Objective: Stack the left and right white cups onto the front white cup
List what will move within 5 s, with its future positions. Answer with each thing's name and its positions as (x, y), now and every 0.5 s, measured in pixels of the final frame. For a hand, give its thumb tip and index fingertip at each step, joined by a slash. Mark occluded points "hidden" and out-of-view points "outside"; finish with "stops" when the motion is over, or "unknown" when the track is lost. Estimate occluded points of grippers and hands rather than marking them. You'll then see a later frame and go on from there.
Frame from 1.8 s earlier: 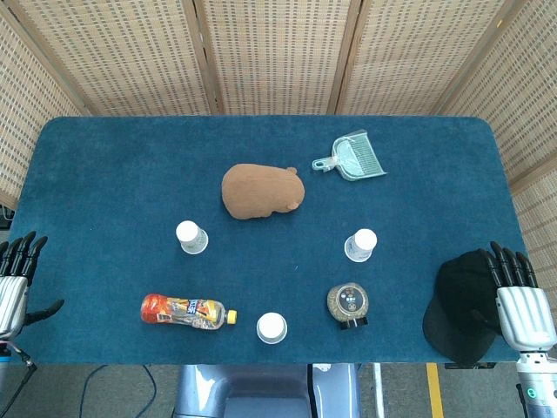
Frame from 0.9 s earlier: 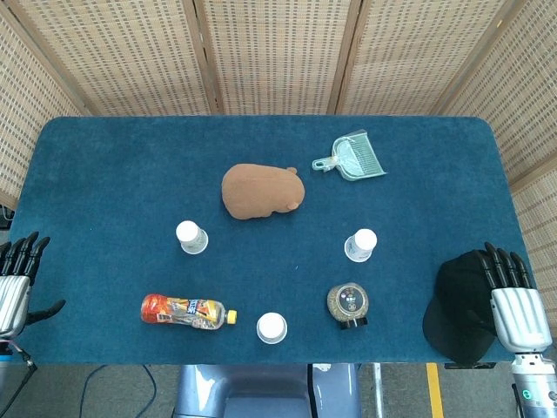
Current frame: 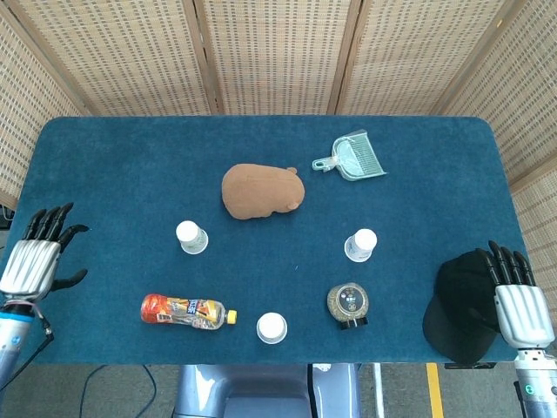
white paper cup: (191, 238) (191, 238) (191, 238) (192, 238) (193, 238) (205, 242) (234, 262) (262, 296) (271, 314) (270, 322) (269, 324)
left robot hand: (87, 270)/(89, 228) (139, 233)/(149, 197) (160, 240)/(173, 205) (177, 246)/(193, 212) (179, 250)/(196, 217) (189, 254)/(207, 221) (215, 272)/(238, 241) (241, 303)/(270, 275) (251, 321)/(281, 294) (252, 328)/(281, 301) (250, 330)/(280, 304)
right robot hand: (471, 309)/(477, 248) (478, 306)/(486, 244) (478, 304)/(487, 243) (479, 303)/(488, 243) (478, 304)/(488, 243) (479, 304)/(489, 243) (482, 304)/(493, 243) (485, 303)/(498, 242) (486, 303)/(500, 242) stops

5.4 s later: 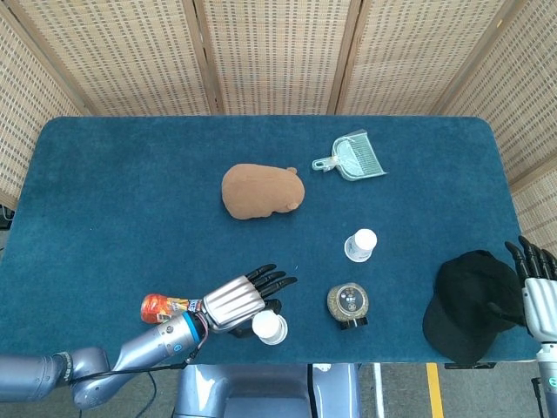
white paper cup: (360, 245) (360, 245) (360, 245) (360, 245) (360, 245) (360, 245) (360, 245) (360, 245) (352, 246) (338, 258) (320, 300)
left robot hand: (252, 333)/(280, 307) (247, 333)/(277, 307) (245, 324)/(280, 293) (214, 303)/(244, 262) (150, 282)/(163, 230) (88, 283)/(85, 228) (87, 281)/(82, 226) stops
right robot hand: (489, 303)/(506, 242) (489, 304)/(505, 243) (489, 304)/(504, 243) (485, 304)/(498, 243) (464, 297)/(470, 242) (420, 278)/(415, 239) (381, 263)/(373, 228) (371, 258)/(362, 224) (362, 259)/(353, 227) (348, 270)/(339, 239) (332, 313)/(320, 281)

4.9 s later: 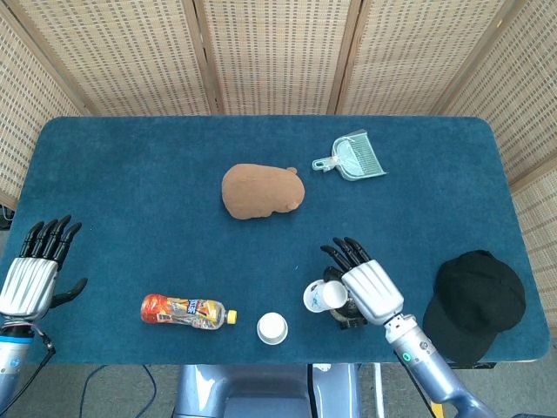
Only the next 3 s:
white paper cup: (325, 296) (301, 316) (290, 326) (280, 327) (272, 327) stops
right robot hand: (337, 309)/(325, 277) (315, 330)/(301, 296) (303, 340)/(288, 306) (294, 341)/(276, 309) (297, 336)/(273, 298) (346, 315)/(323, 260) (408, 293)/(401, 234)

